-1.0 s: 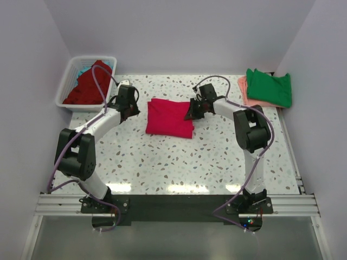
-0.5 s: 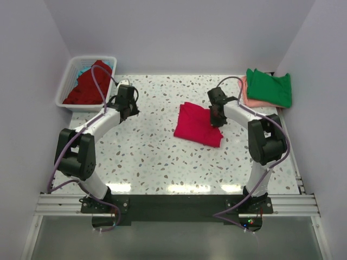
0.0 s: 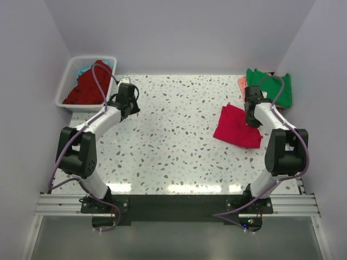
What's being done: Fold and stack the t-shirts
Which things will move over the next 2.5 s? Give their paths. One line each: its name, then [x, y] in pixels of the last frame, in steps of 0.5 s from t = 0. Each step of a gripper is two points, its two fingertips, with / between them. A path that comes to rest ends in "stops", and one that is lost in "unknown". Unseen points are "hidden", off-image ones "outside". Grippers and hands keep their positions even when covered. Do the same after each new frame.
folded crimson t-shirt: [239, 127] [257, 125] [270, 124] [272, 124] stops
robot's right gripper: [255, 127]/[255, 127] [275, 126]/[275, 126] [287, 119]/[287, 119] [282, 120]/[292, 122] [258, 111]/[268, 113] [224, 108]/[235, 108]

